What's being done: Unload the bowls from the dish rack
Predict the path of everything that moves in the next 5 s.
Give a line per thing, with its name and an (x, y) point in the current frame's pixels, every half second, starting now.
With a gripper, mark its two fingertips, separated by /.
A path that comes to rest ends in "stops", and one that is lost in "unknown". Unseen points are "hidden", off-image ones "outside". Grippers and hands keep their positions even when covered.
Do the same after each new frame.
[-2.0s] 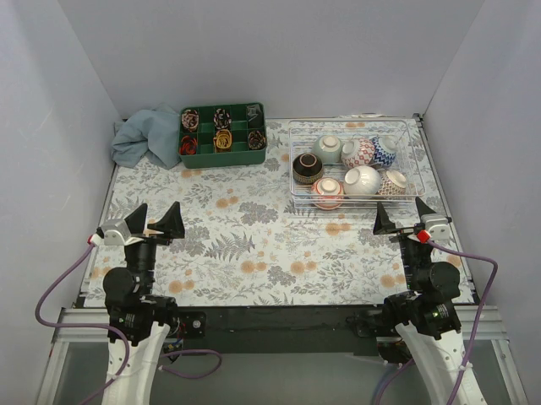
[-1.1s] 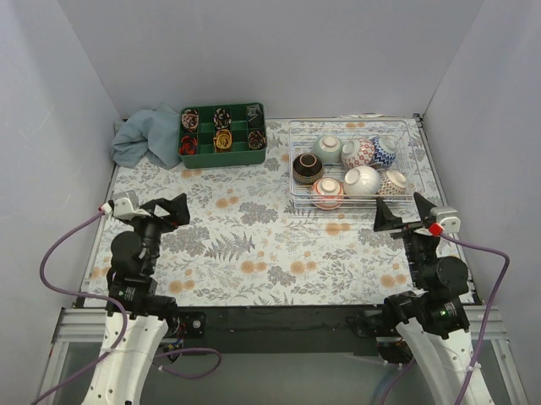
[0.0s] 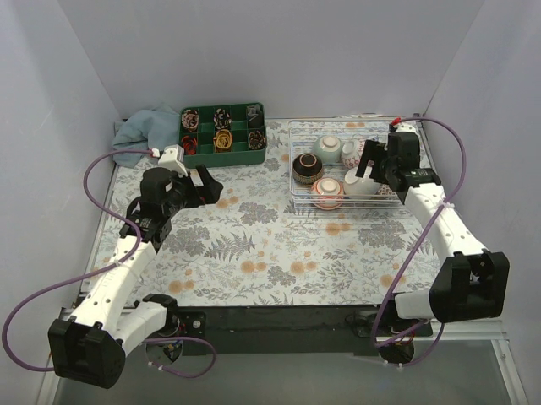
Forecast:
plain white bowl: (362, 182) (362, 182) (362, 182) (360, 181) (359, 181) (358, 181) hidden hidden hidden hidden (256, 213)
robot's left gripper: (194, 188)/(221, 184) (197, 190)/(224, 187) (198, 191)/(225, 188) (198, 191)/(225, 189) (198, 191)/(225, 189) (198, 191)/(225, 189) (198, 191)/(225, 189) (197, 191)/(224, 189) (196, 192)/(223, 187) (203, 197)/(228, 190) (216, 196)/(239, 185)
robot's right gripper: (359, 169)/(388, 175) (359, 176)/(385, 186) (357, 174)/(380, 187) (353, 172)/(376, 185) (355, 175)/(374, 185) (352, 176)/(373, 184) (348, 175)/(371, 177) (338, 171)/(362, 163) (294, 194)/(311, 174) (268, 216)/(276, 198) (255, 226)/(255, 212)

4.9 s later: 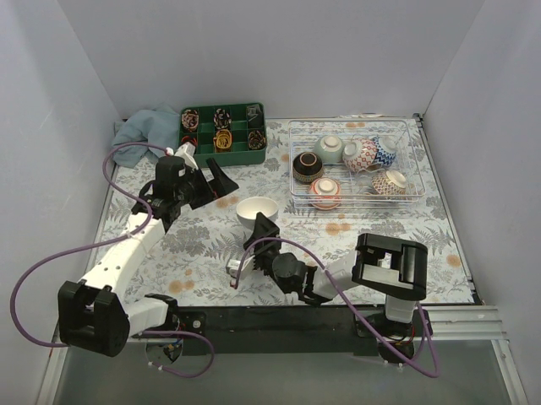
plain white bowl: (257, 213) (251, 213) (245, 213) (234, 196) (222, 189) (210, 193) stops
robot's left gripper: (215, 196)/(238, 186) (227, 214)/(245, 202) (231, 222)/(233, 221) (221, 201)/(223, 200) (205, 195)/(208, 194) (195, 203)/(198, 201) (195, 204)/(197, 203) (186, 203)/(204, 192) (175, 188)/(201, 175) (184, 187)/(213, 179) (184, 185)/(215, 180)
robot's right gripper: (258, 227)/(257, 213) (250, 227)/(249, 214) (247, 229)/(243, 217) (247, 236)/(248, 221) (252, 250)/(264, 226) (289, 236)/(309, 216) (311, 220)/(335, 209) (321, 211)/(346, 204) (343, 179)/(370, 178) (369, 180)/(395, 173) (377, 188)/(399, 177)

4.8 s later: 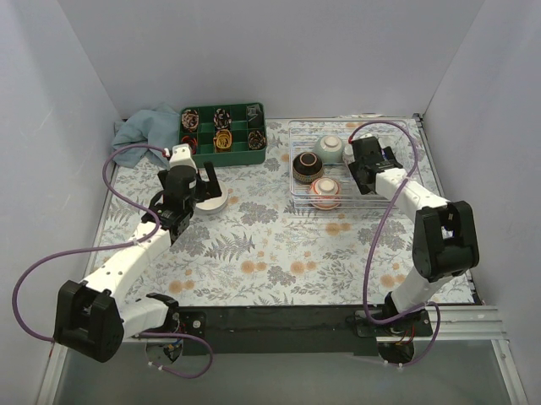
brown lattice-patterned bowl: hidden hidden hidden hidden hidden (399, 175) (402, 173) (406, 159) (384, 157) hidden hidden
robot's left gripper: (185, 186)/(215, 180) (185, 185)/(215, 180) (185, 185)/(216, 180) (185, 185)/(216, 180) (187, 185)/(217, 180) (187, 184)/(218, 179) (188, 184)/(218, 179) (189, 184)/(219, 179) (193, 184)/(223, 179) (204, 182)/(232, 180) (223, 187)/(249, 187)
robot's right gripper: (374, 187)/(398, 177) (377, 188)/(398, 176) (378, 186)/(398, 175) (396, 168)/(396, 168) (395, 174)/(410, 170) (404, 176)/(413, 171) (415, 171)/(416, 170) (413, 153)/(415, 152) (387, 151)/(388, 149) (365, 145)/(367, 144) (332, 177)/(334, 177)

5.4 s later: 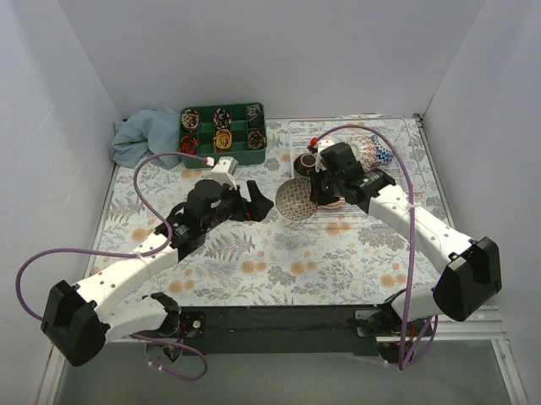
brown lattice-patterned bowl: (297, 199) (293, 209) (287, 217) (268, 207) (260, 197) stops
robot's left gripper: (247, 200)/(273, 202) (262, 212)/(285, 212) (271, 216)/(273, 216) (247, 209)/(249, 209) (244, 204)/(246, 203) (237, 198)/(257, 193) (221, 174)/(250, 172) (208, 175)/(238, 174) stops
robot's right gripper: (312, 197)/(314, 197) (307, 210)/(308, 209) (300, 217)/(308, 215) (303, 214)/(321, 208) (309, 215)/(329, 209) (317, 206)/(340, 201) (350, 164)/(375, 168) (365, 150)/(388, 158) (356, 148)/(377, 155) stops

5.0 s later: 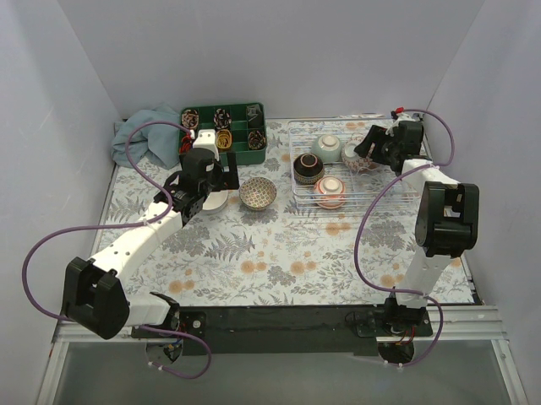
red-patterned bowl with blue interior: (360, 155) (359, 152) (353, 147) hidden (278, 200) (277, 200) (275, 200) (275, 201) (275, 201) (275, 199) (269, 190)
robot's left gripper: (204, 174)/(235, 173) (204, 174)/(235, 173) (204, 174)/(235, 173) (205, 175)/(236, 174) (217, 177)/(246, 175) (238, 187)/(265, 179) (254, 201)/(273, 192) (261, 207)/(263, 206) (261, 206)/(263, 205) (261, 205)/(263, 205) (253, 193)/(255, 192)
robot's right gripper: (358, 149)/(374, 154) (355, 149)/(374, 152) (348, 144)/(369, 142) (314, 161)/(335, 148) (284, 207)/(295, 186) (277, 210)/(286, 191) (277, 211)/(285, 193) (277, 216)/(280, 200) (277, 216)/(279, 201) (278, 216)/(278, 203) (277, 215)/(283, 198)

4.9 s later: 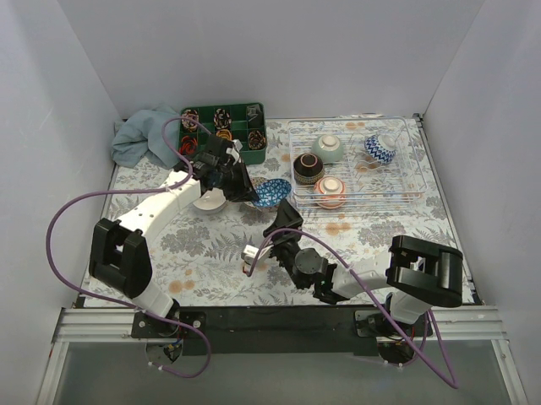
red-patterned bowl with blue interior: (272, 194) (260, 180) (259, 181) (259, 187) (258, 191) stops
robot's left gripper: (257, 199)/(259, 198) (243, 181)/(245, 181) (243, 179)/(245, 179) (242, 186)/(244, 186) (236, 189)/(250, 187) (213, 177)/(242, 173) (198, 182)/(228, 178) (193, 178)/(224, 174) stops
robot's right gripper: (277, 215)/(281, 199) (275, 215)/(288, 195) (304, 202)/(328, 184) (322, 199)/(351, 190) (328, 199)/(357, 193) (343, 181)/(373, 177) (369, 152)/(398, 148) (365, 141)/(391, 133) (365, 146)/(389, 137) (366, 150)/(390, 140) (368, 150)/(388, 140)

